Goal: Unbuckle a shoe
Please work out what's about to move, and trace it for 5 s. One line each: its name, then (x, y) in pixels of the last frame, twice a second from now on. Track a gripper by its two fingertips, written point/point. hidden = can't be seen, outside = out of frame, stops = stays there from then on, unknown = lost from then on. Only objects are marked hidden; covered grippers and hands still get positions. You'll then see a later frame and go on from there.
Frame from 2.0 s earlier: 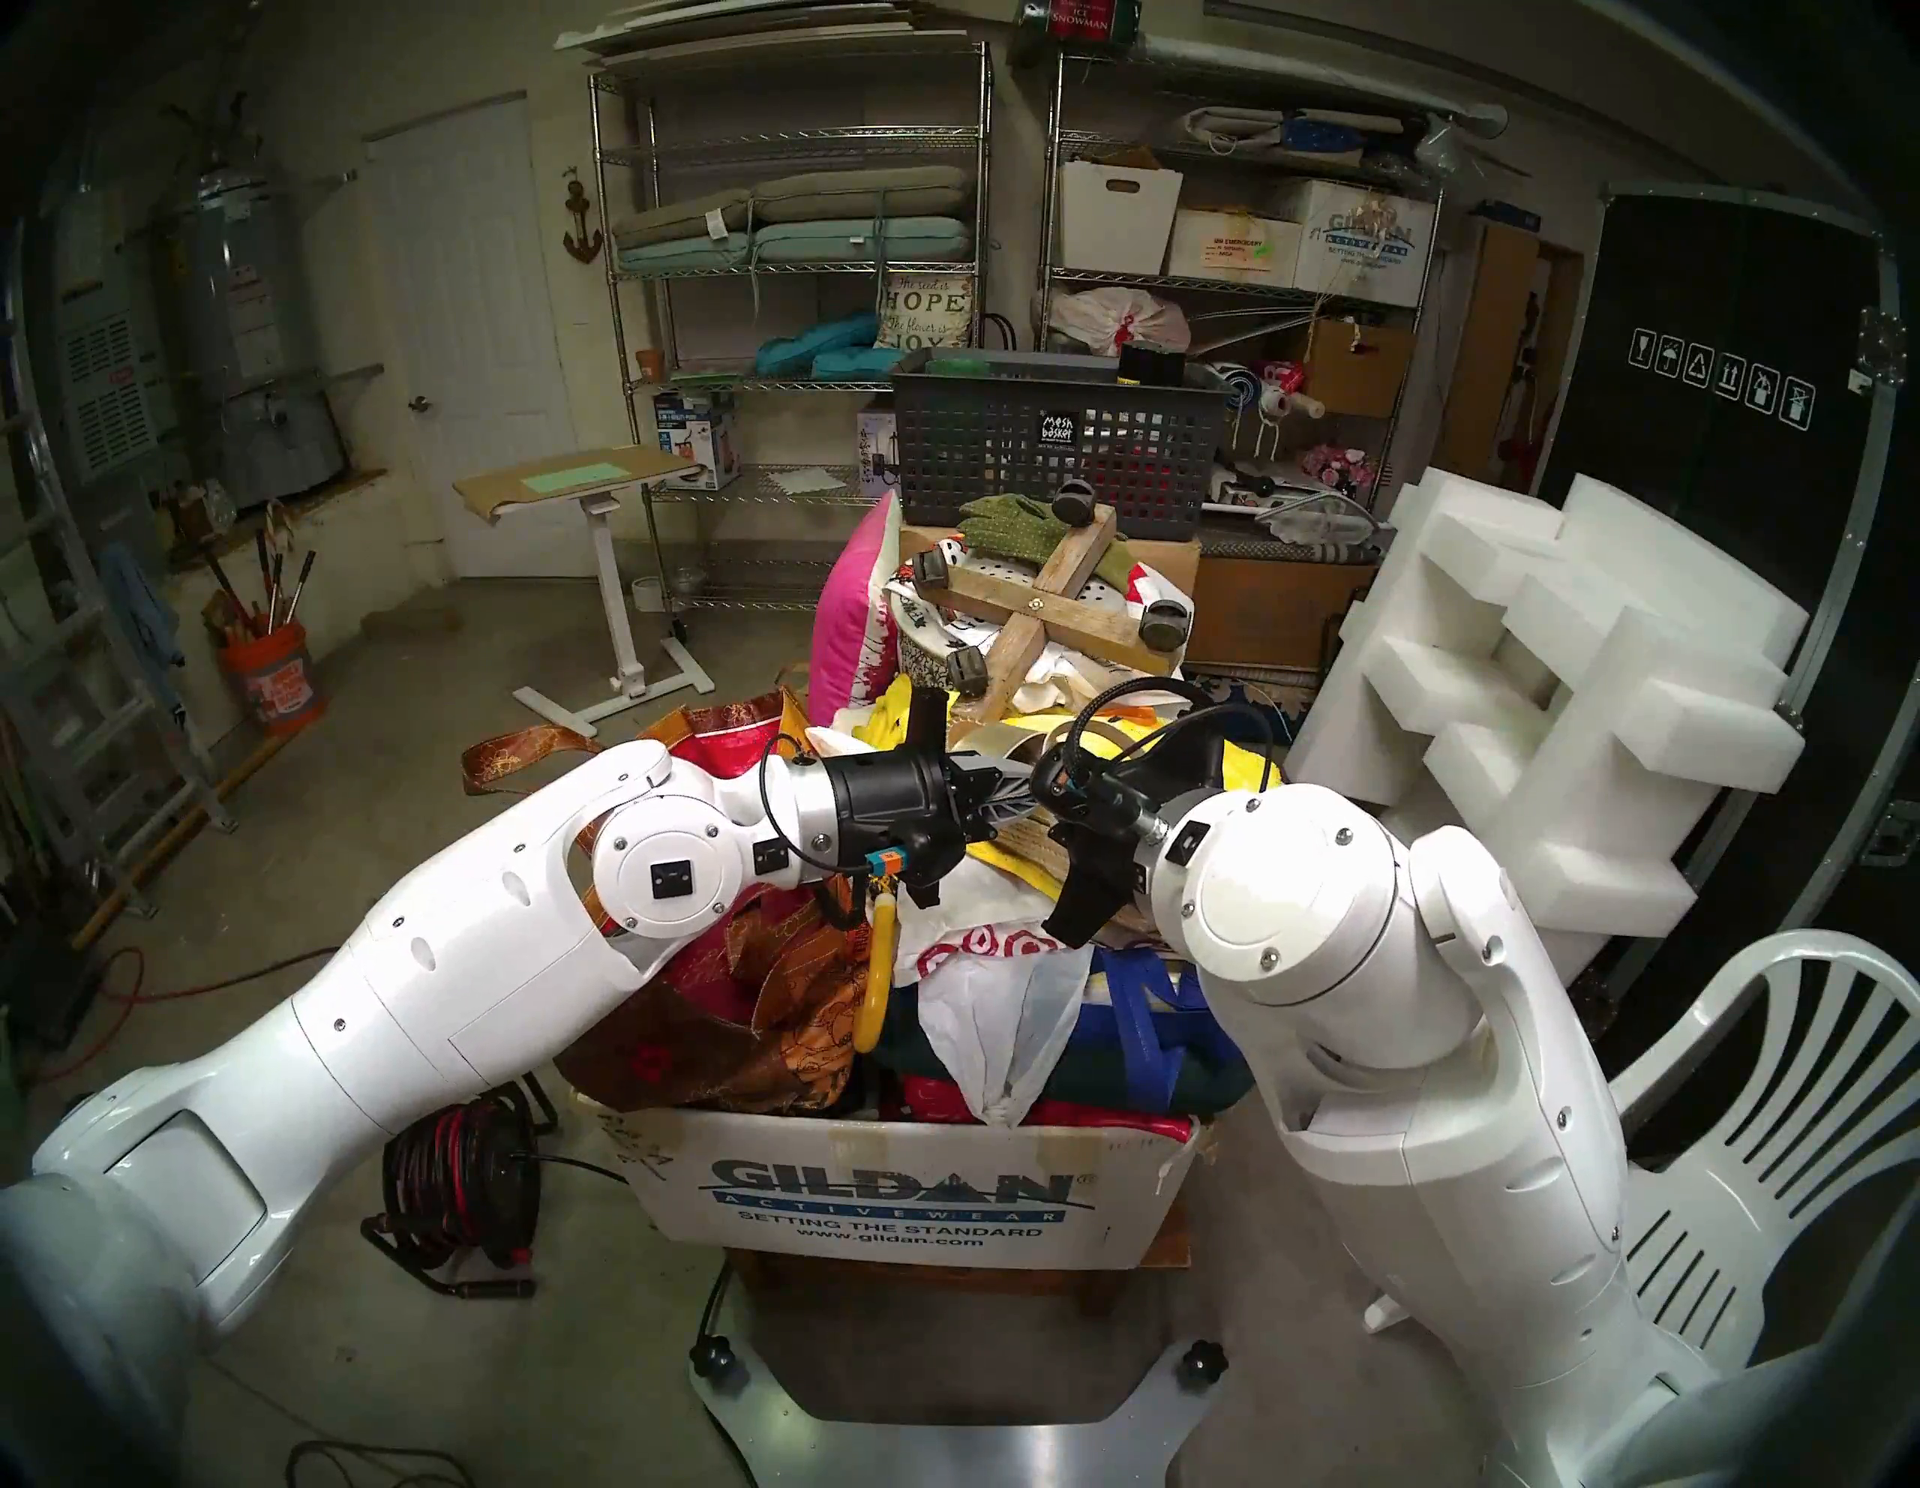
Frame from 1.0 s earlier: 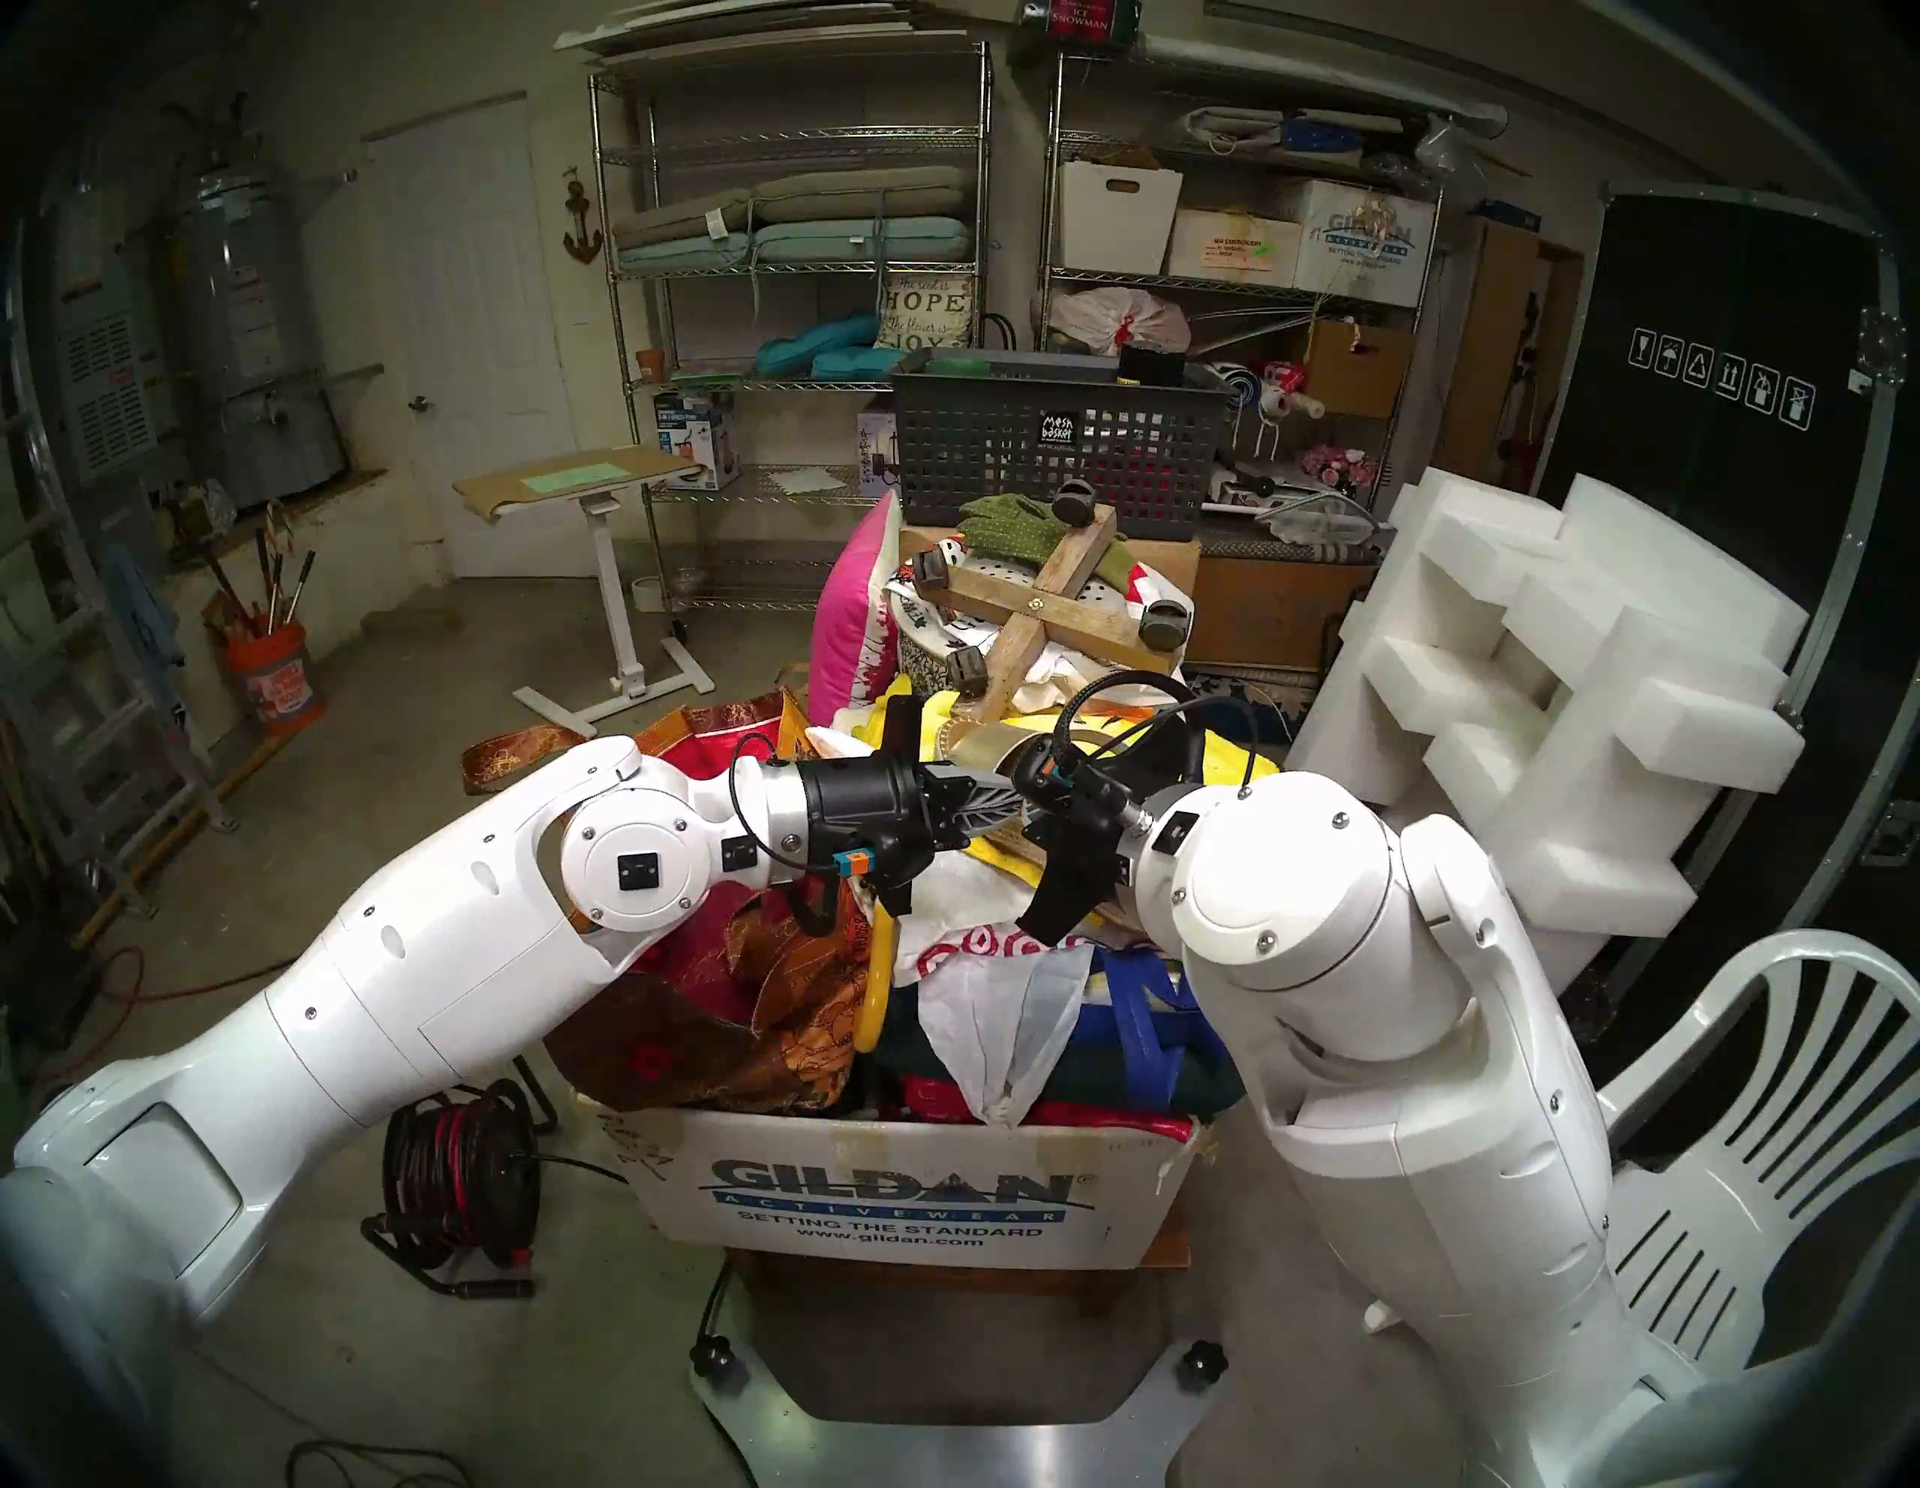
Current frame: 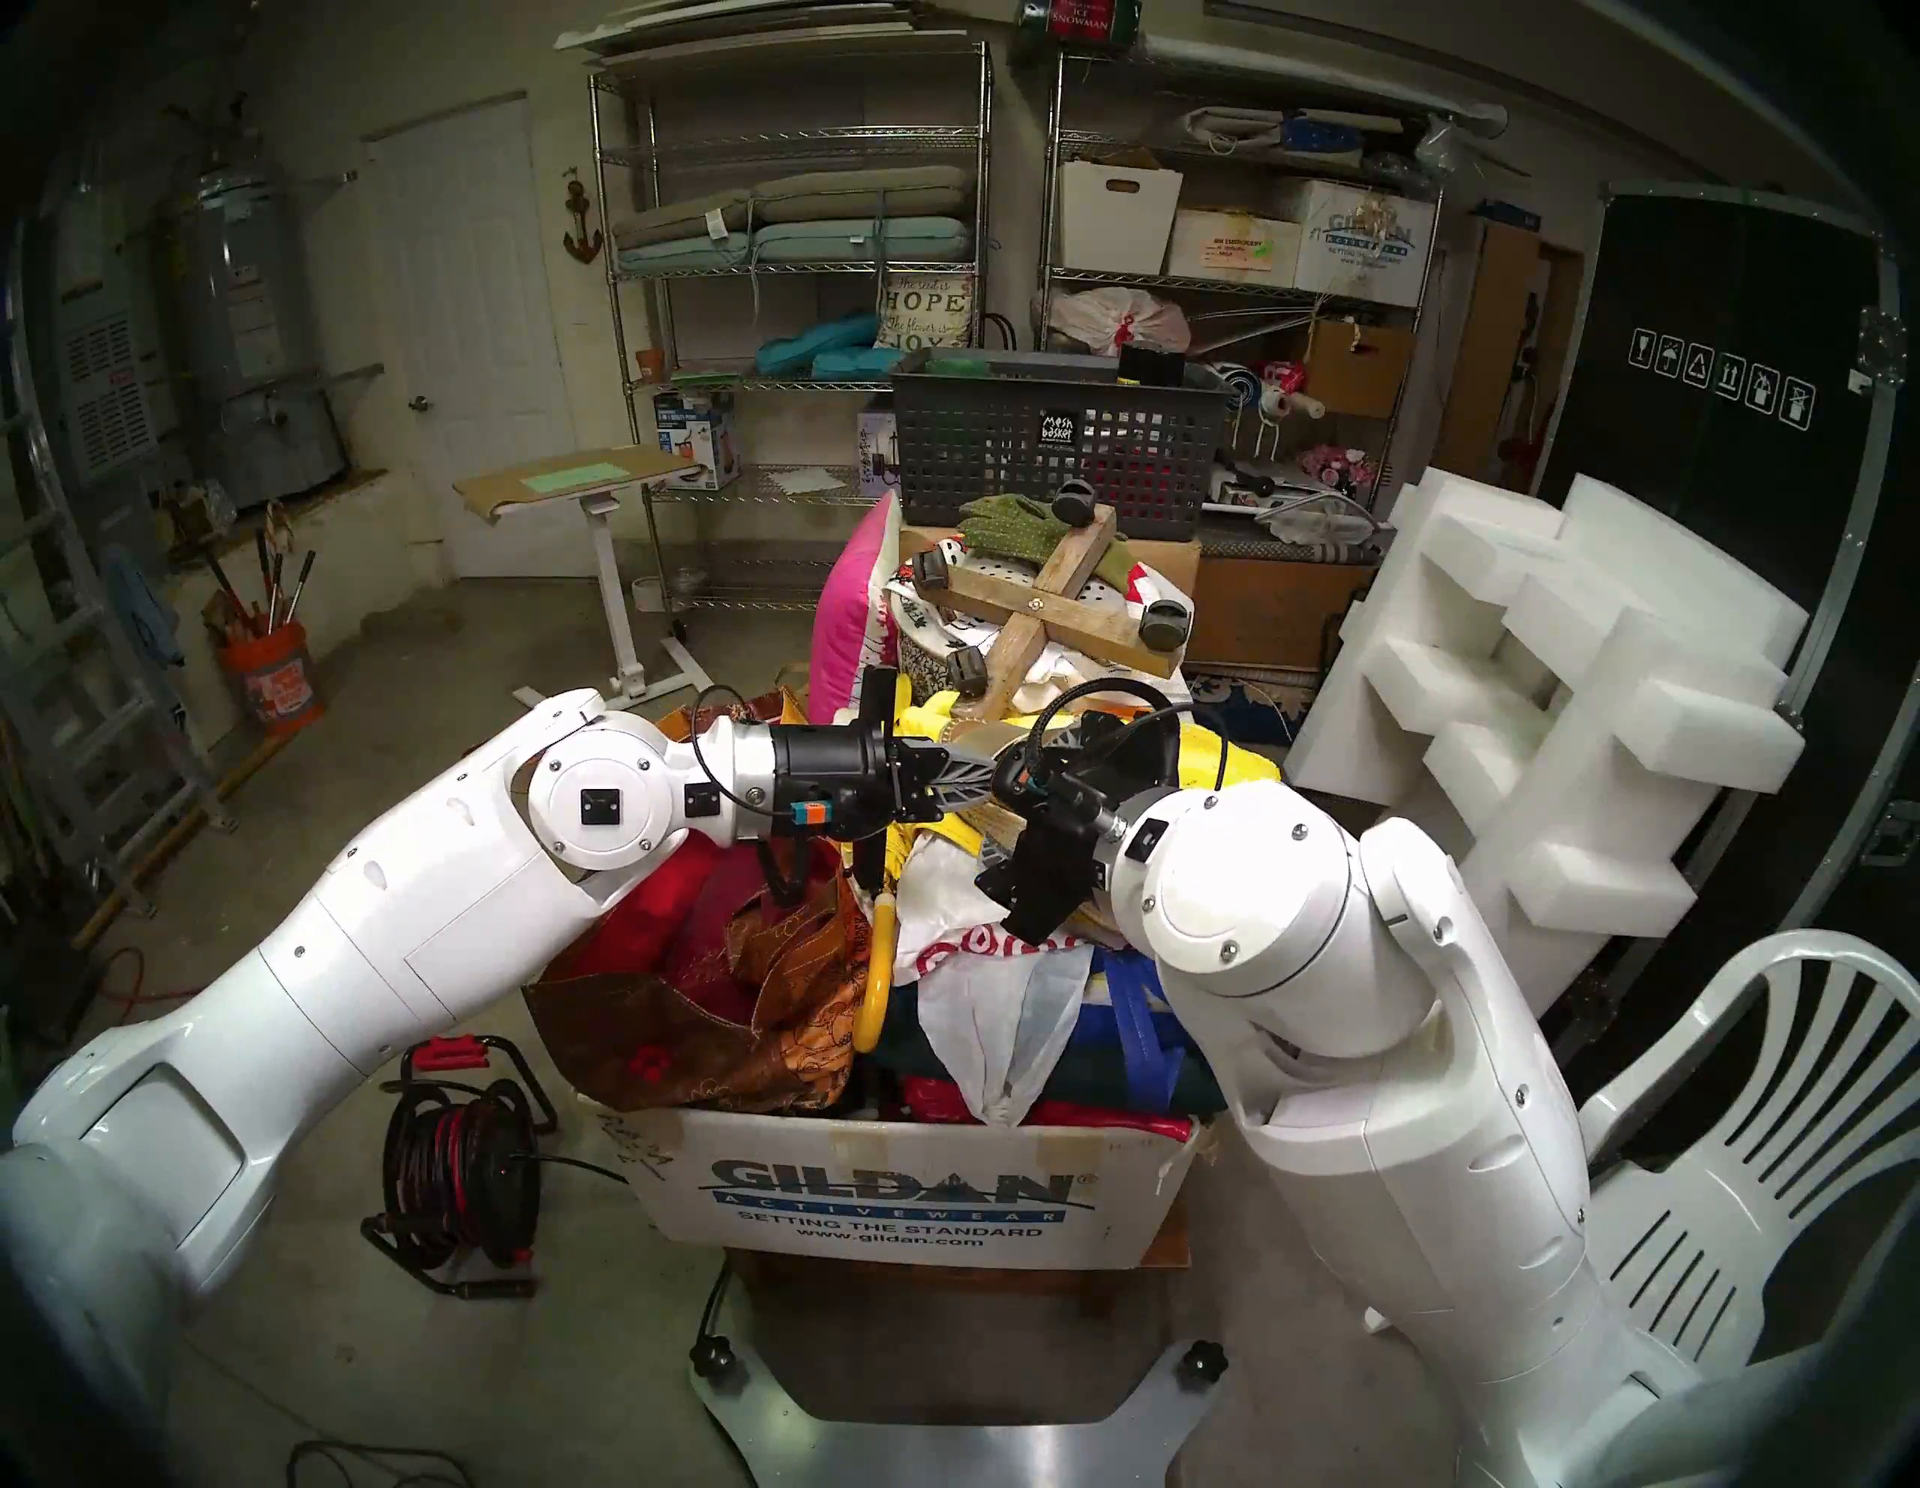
robot's right gripper: (1023, 790)/(1010, 812) (1045, 772)/(1025, 805) (1075, 760)/(1042, 818) (1069, 794)/(1067, 797) (1086, 805)/(1085, 808) (1075, 806)/(1073, 809) (1055, 811)/(1054, 814) (1099, 766)/(1087, 789) (1136, 753)/(1123, 777) (1131, 733)/(1099, 793) (1075, 754)/(1054, 795)

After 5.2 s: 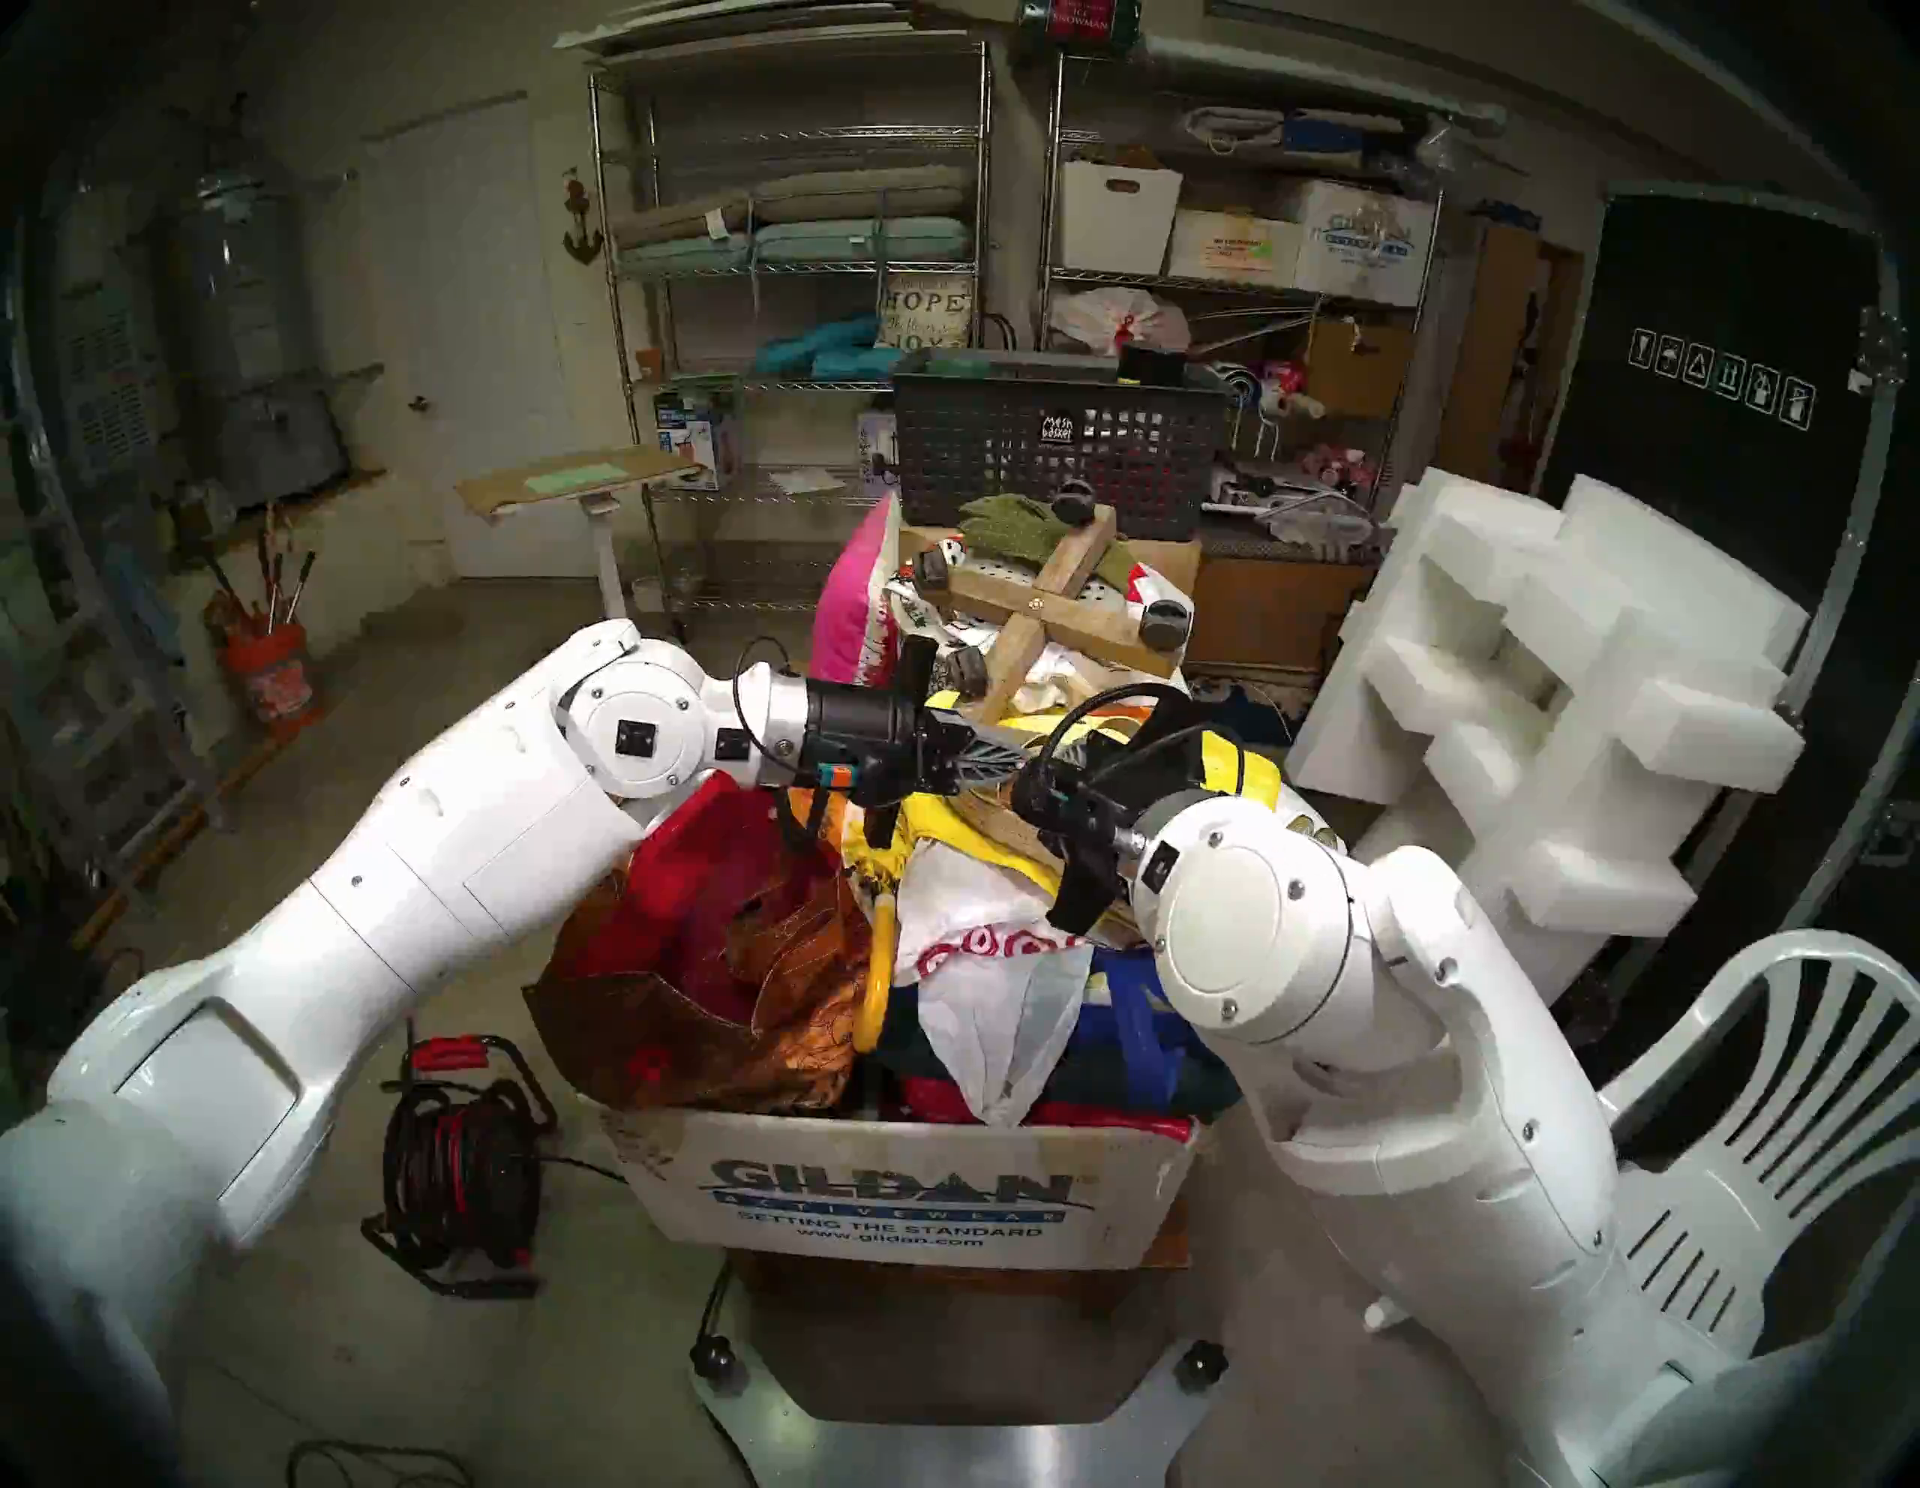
robot's left gripper: (1033, 768)/(1032, 772) (1024, 775)/(1023, 778) (1020, 775)/(1019, 778) (1020, 775)/(1020, 778) (1027, 775)/(1026, 778) (1031, 774)/(1030, 777) (1029, 774)/(1028, 777) (1036, 778)/(1035, 781) (1044, 758)/(1036, 786) (1006, 726)/(997, 754) (1034, 724)/(1024, 752)
robot's right gripper: (1065, 758)/(1046, 798) (1061, 751)/(1045, 787) (1067, 757)/(1052, 793) (1074, 761)/(1059, 796) (1059, 758)/(1047, 791) (1070, 752)/(1060, 779) stops

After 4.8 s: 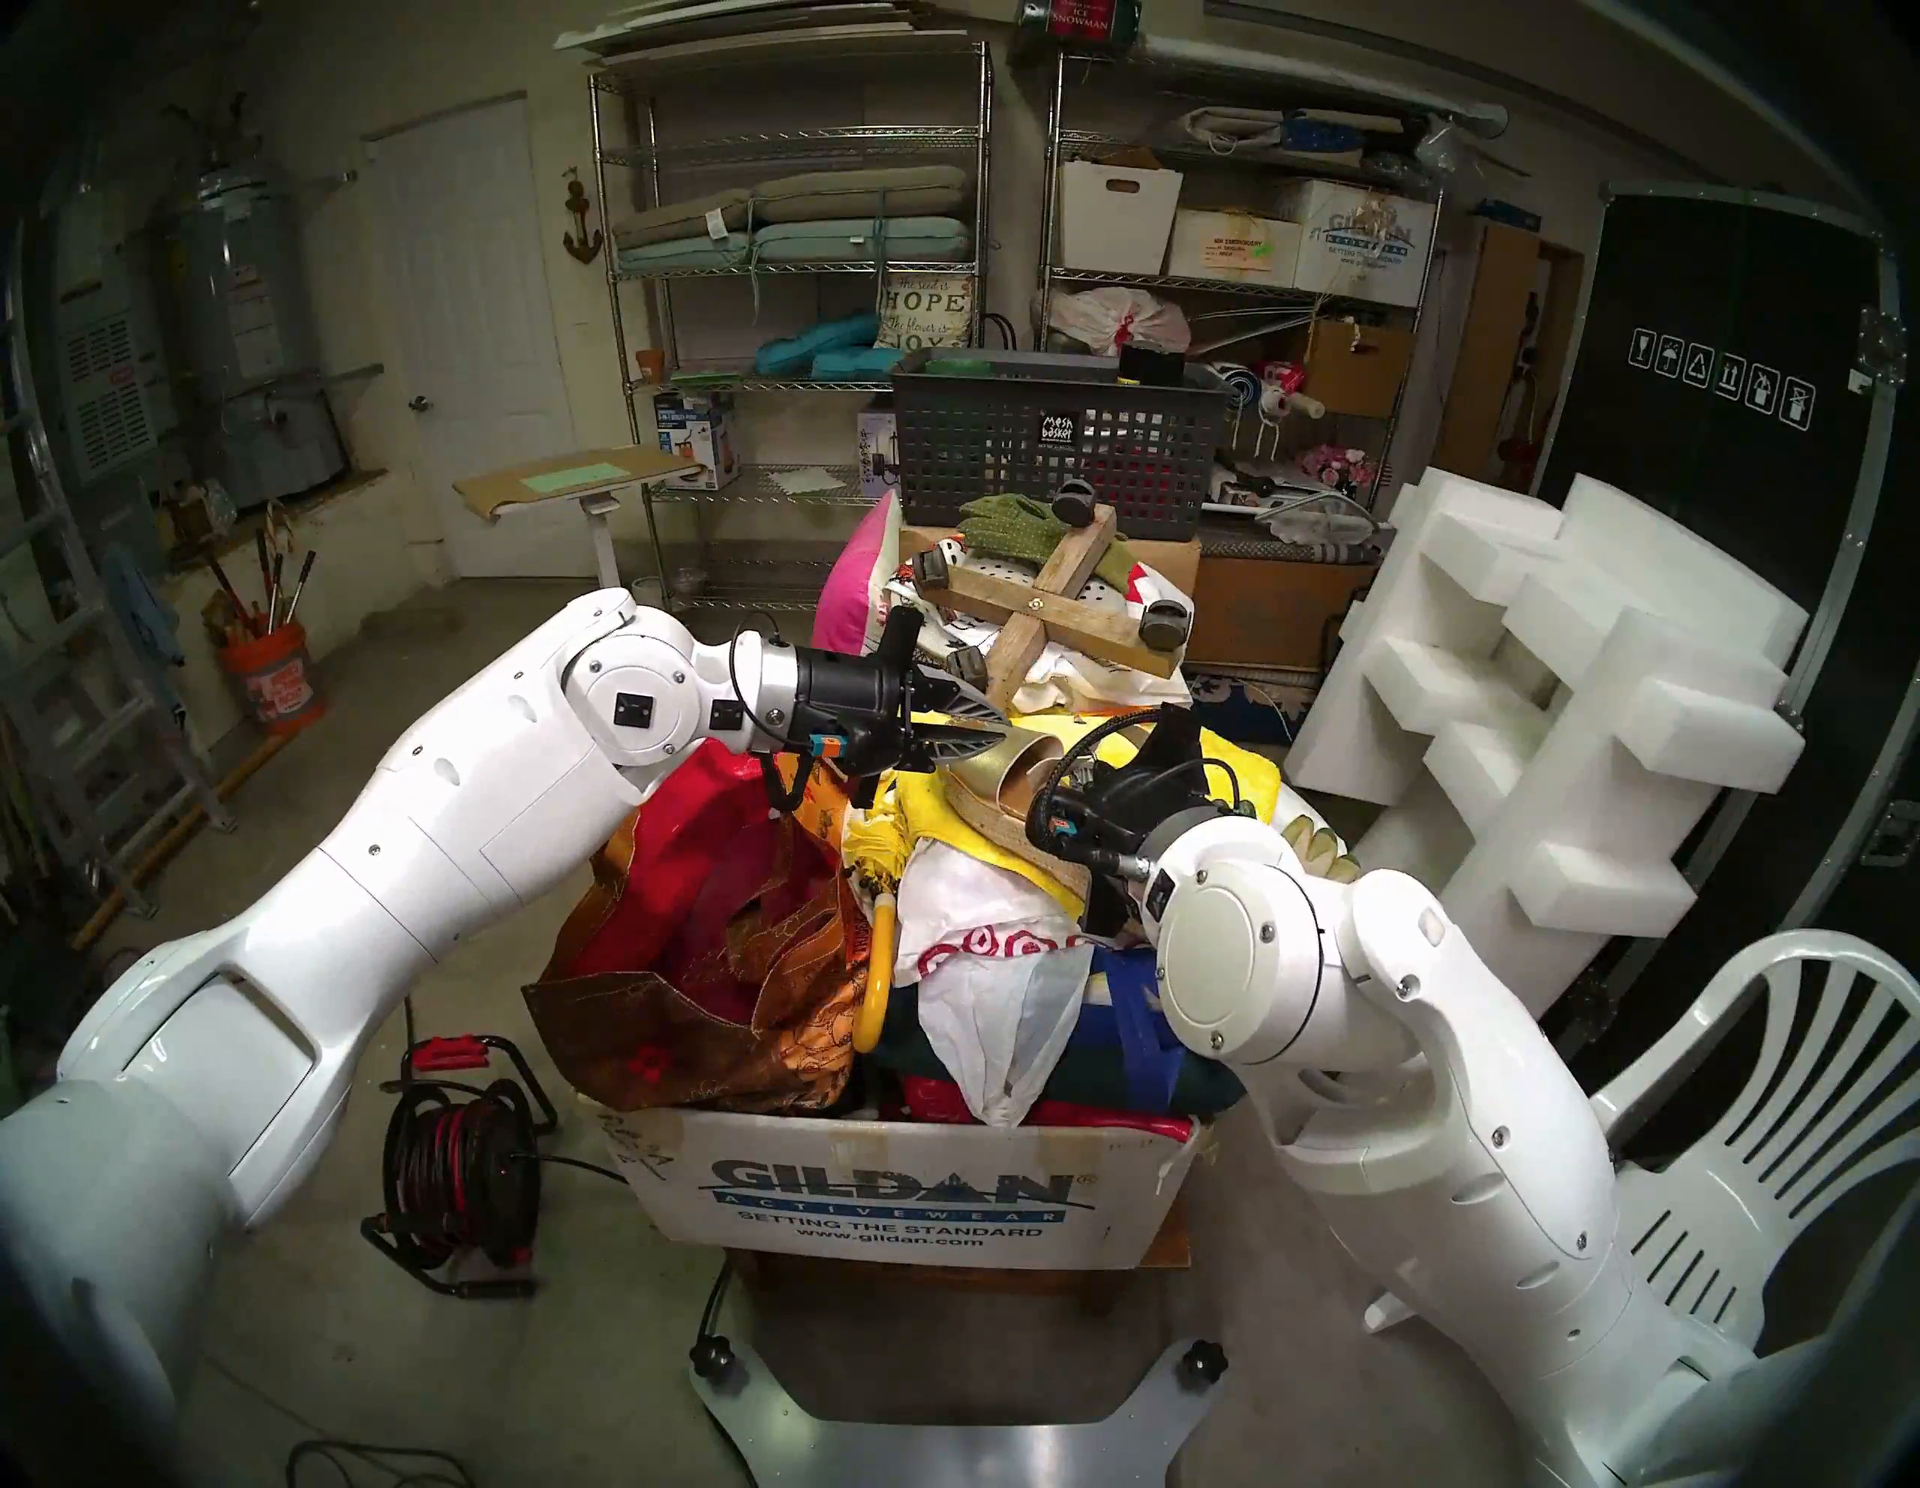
robot's left gripper: (1018, 722)/(1009, 750) (1053, 723)/(1042, 754) (1095, 729)/(1082, 762) (1083, 741)/(1070, 774) (1091, 734)/(1079, 767) (1089, 743)/(1083, 760) (1079, 738)/(1077, 741) (1079, 739)/(1078, 743) (1057, 767)/(1051, 783) (1070, 745)/(1059, 776) (1086, 730)/(1071, 773)

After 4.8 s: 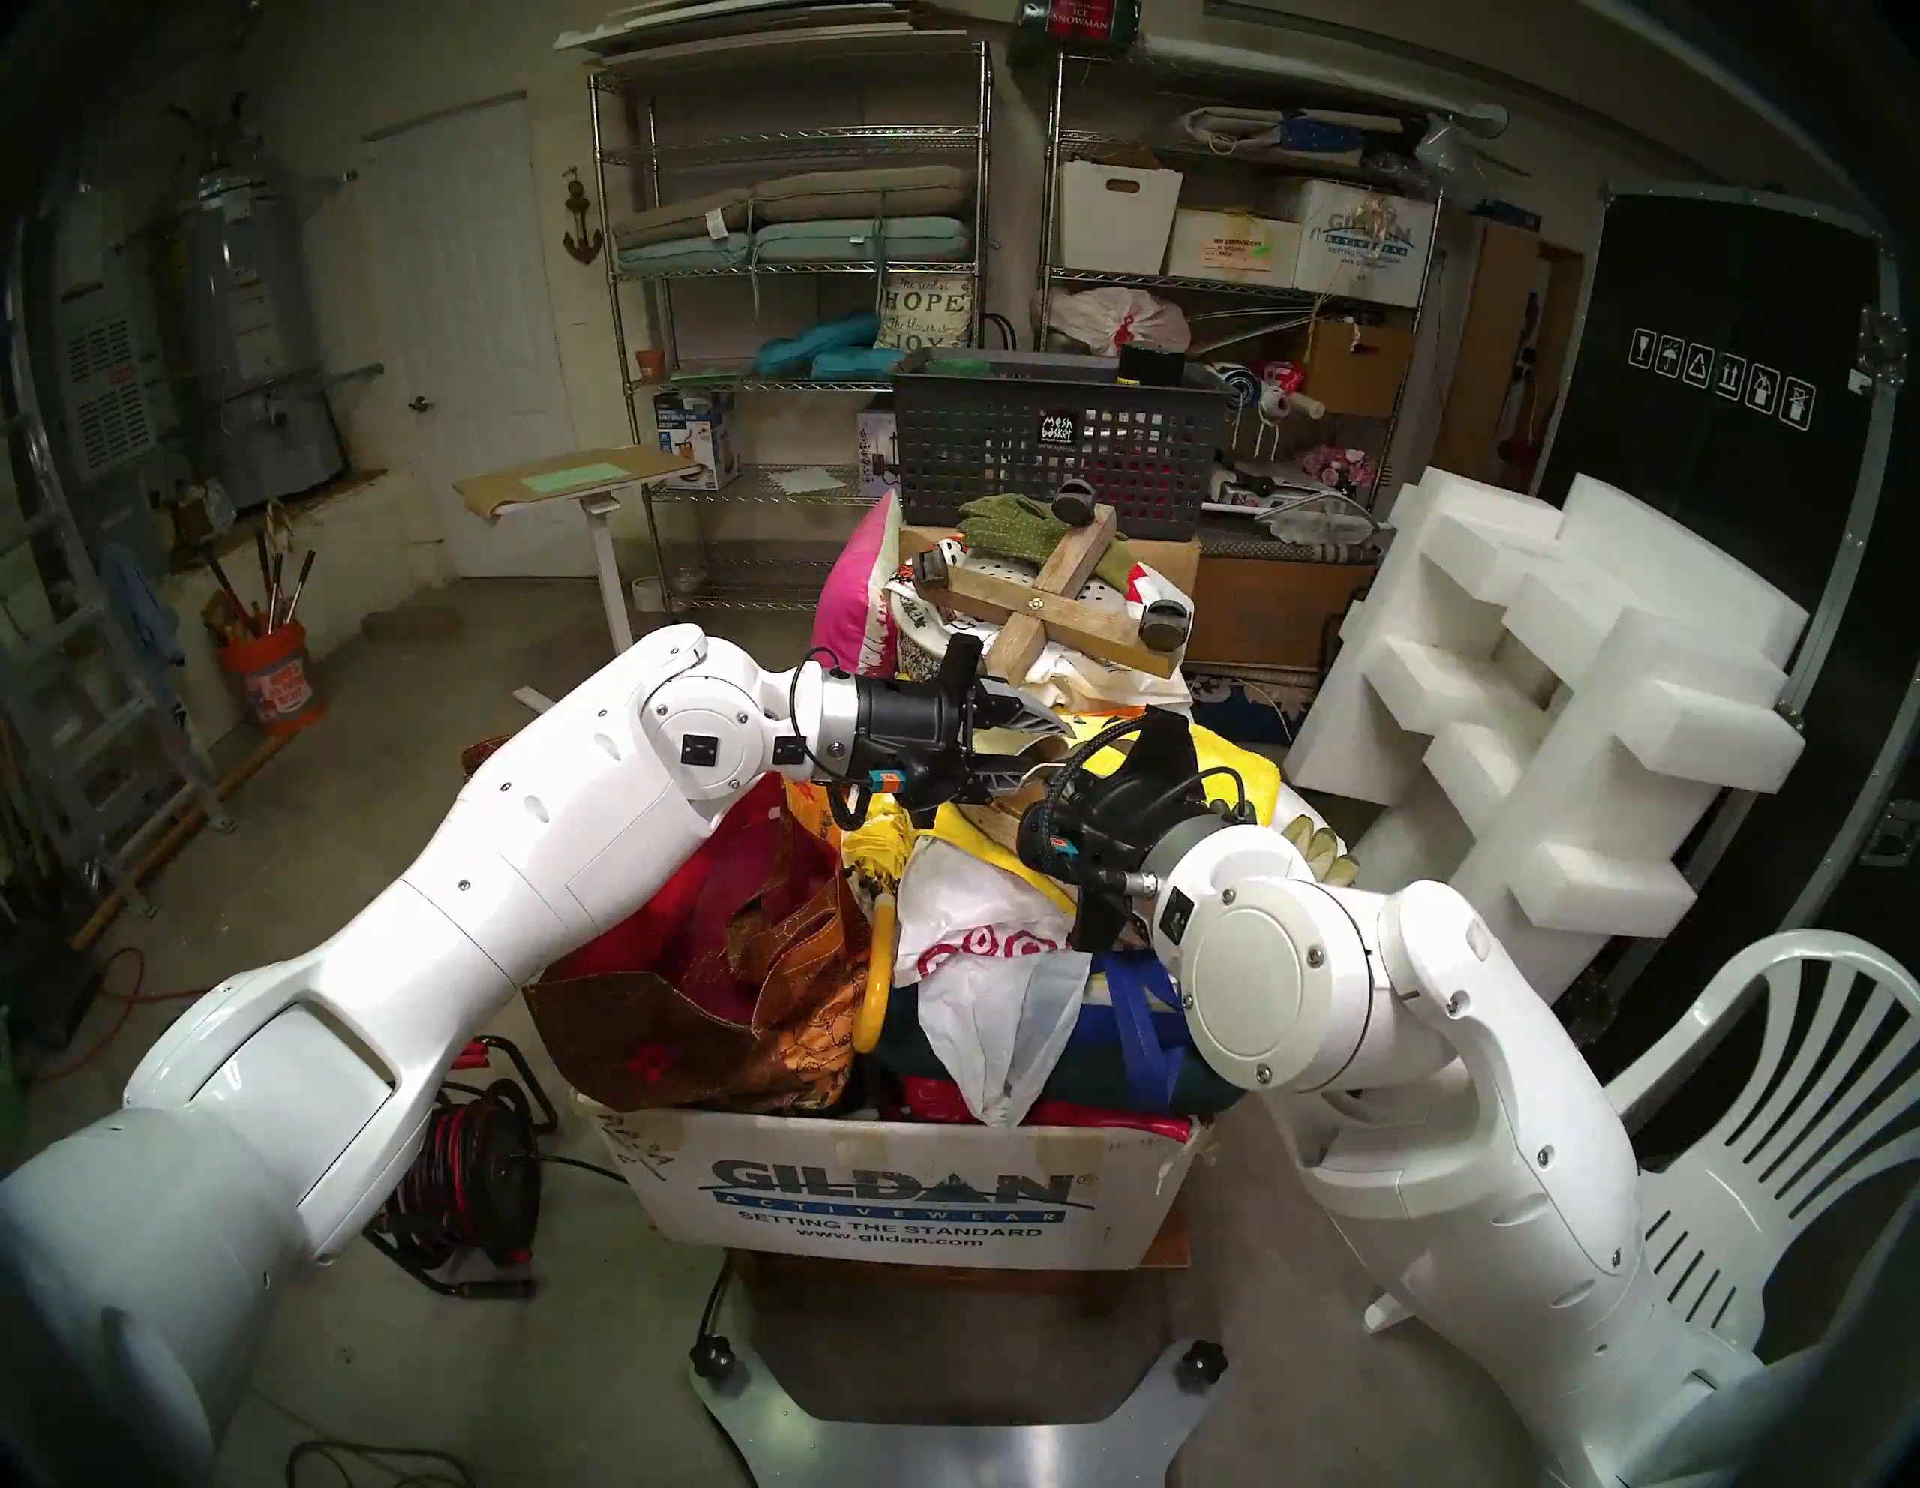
robot's left gripper: (1081, 732)/(1064, 779) (1092, 728)/(1079, 767) (1095, 735)/(1082, 774) (1087, 754)/(1085, 757) (1087, 744)/(1086, 747) (1089, 734)/(1088, 737) (1084, 731)/(1083, 734) (1077, 725)/(1076, 727) (1076, 713)/(1075, 716) (1059, 697)/(1058, 700) (1054, 706)/(1052, 714)
robot's right gripper: (1053, 787)/(1052, 791) (1049, 788)/(1048, 792) (1044, 789)/(1044, 792) (1043, 788)/(1042, 792) (1059, 788)/(1058, 792) (1105, 791)/(1104, 795) (1137, 790)/(1135, 793) (1158, 780)/(1157, 784) (1122, 784)/(1120, 788) (1096, 772)/(1095, 776) (1106, 762)/(1102, 772)

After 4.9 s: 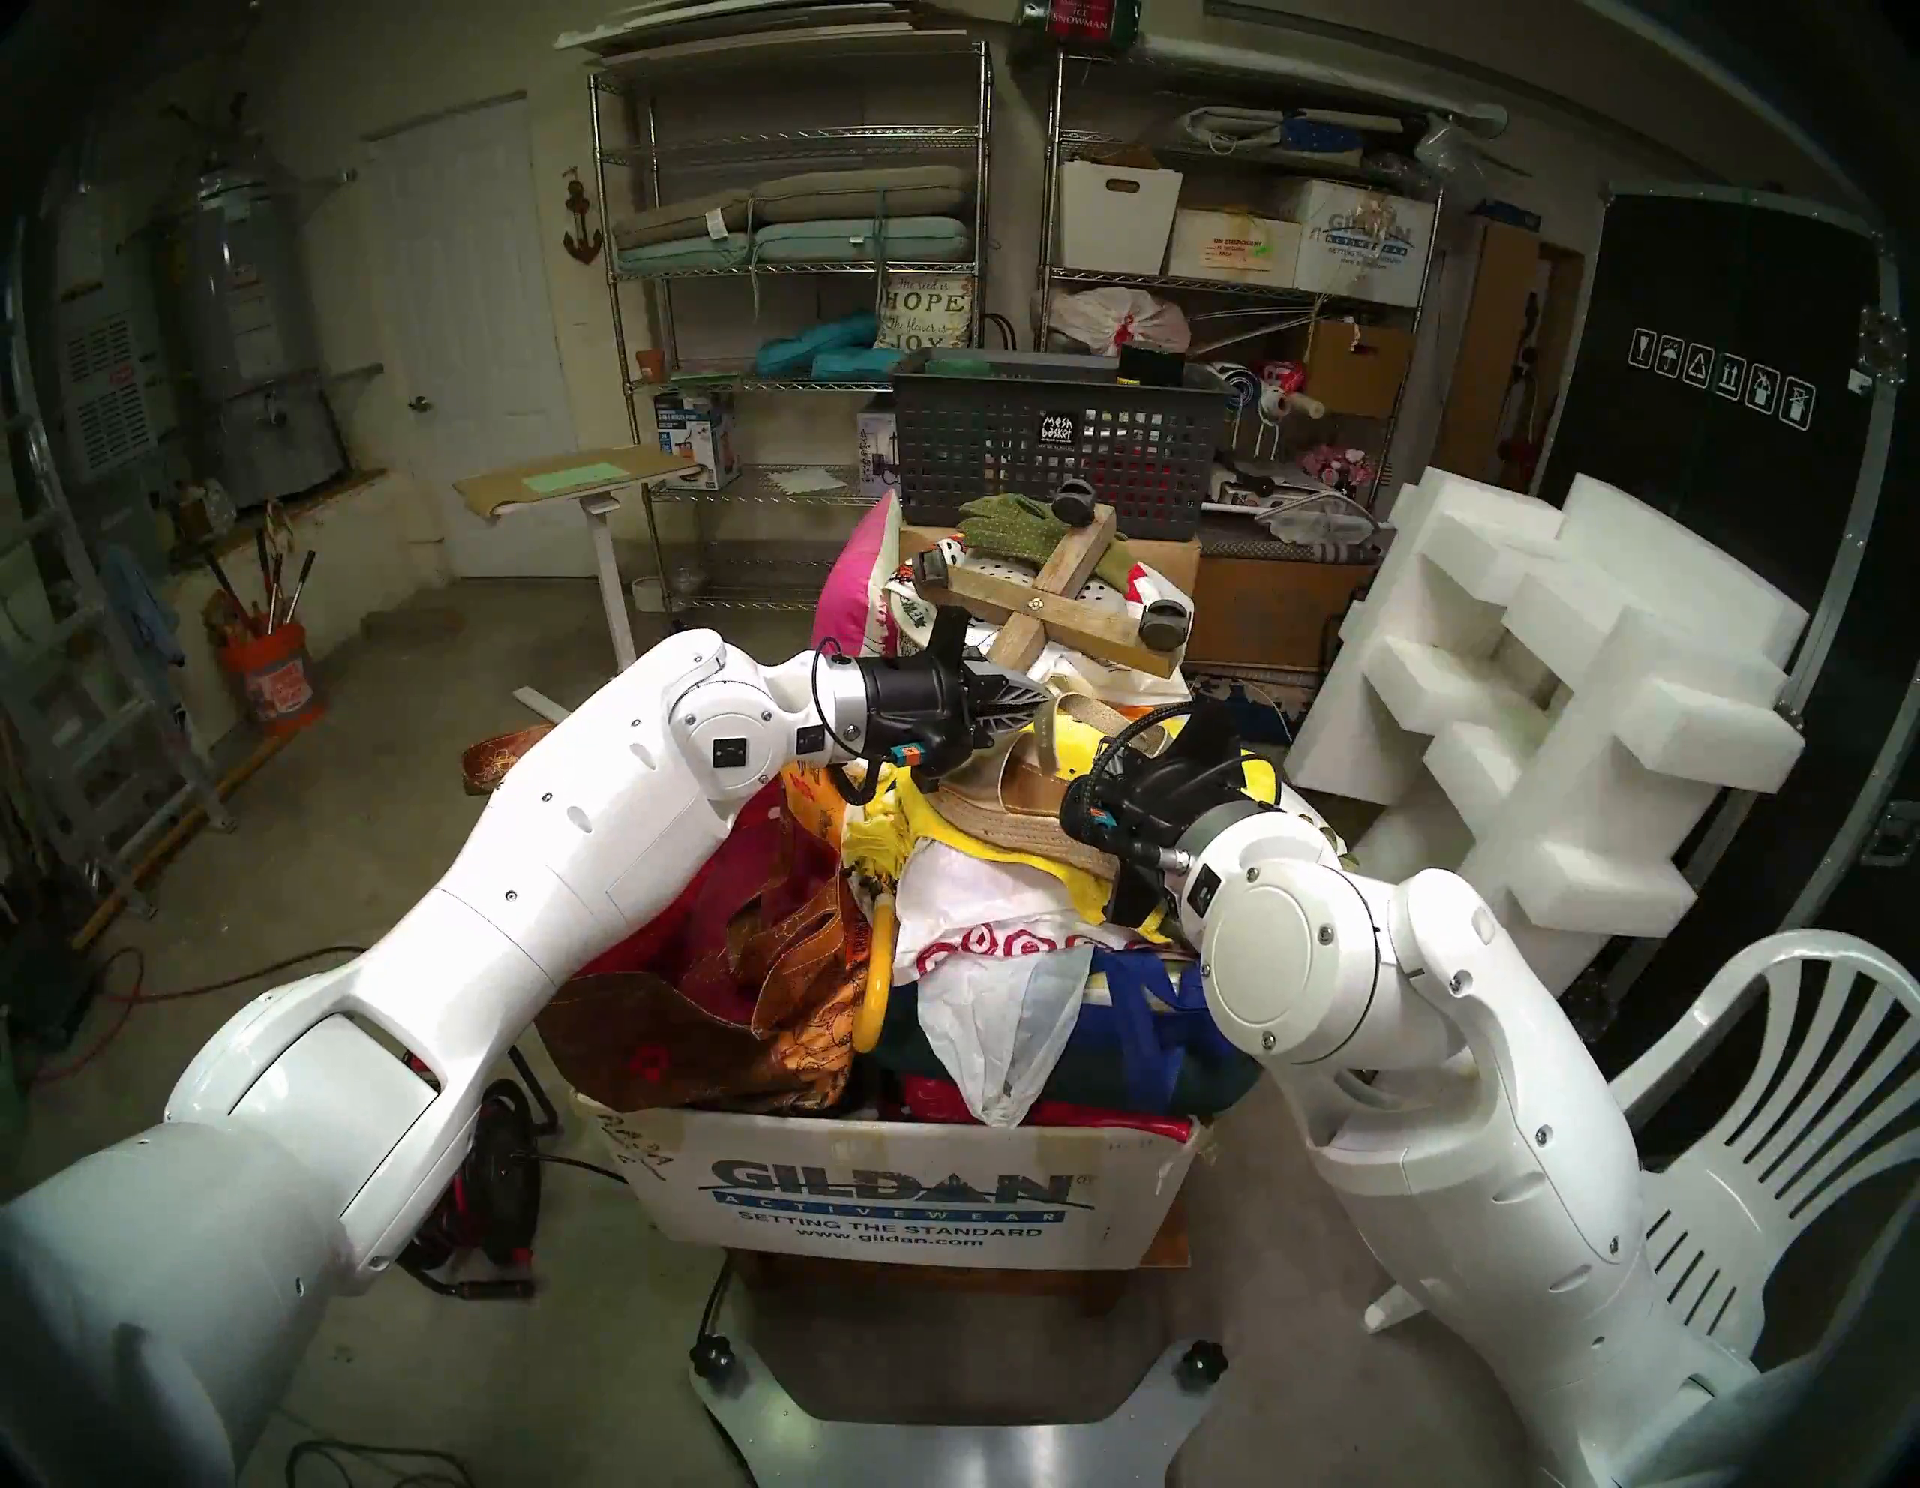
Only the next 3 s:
robot's left gripper: (1054, 707)/(1054, 709) (1057, 691)/(1048, 729) (1046, 636)/(1040, 689) (1035, 622)/(1035, 681) (1003, 614)/(1010, 680) (983, 604)/(996, 713) (983, 601)/(996, 711)
robot's right gripper: (1104, 763)/(1101, 772) (1103, 757)/(1095, 775) (1128, 695)/(1110, 726) (1157, 678)/(1136, 713) (1185, 661)/(1156, 704) (1206, 632)/(1143, 725) (1207, 632)/(1144, 724)

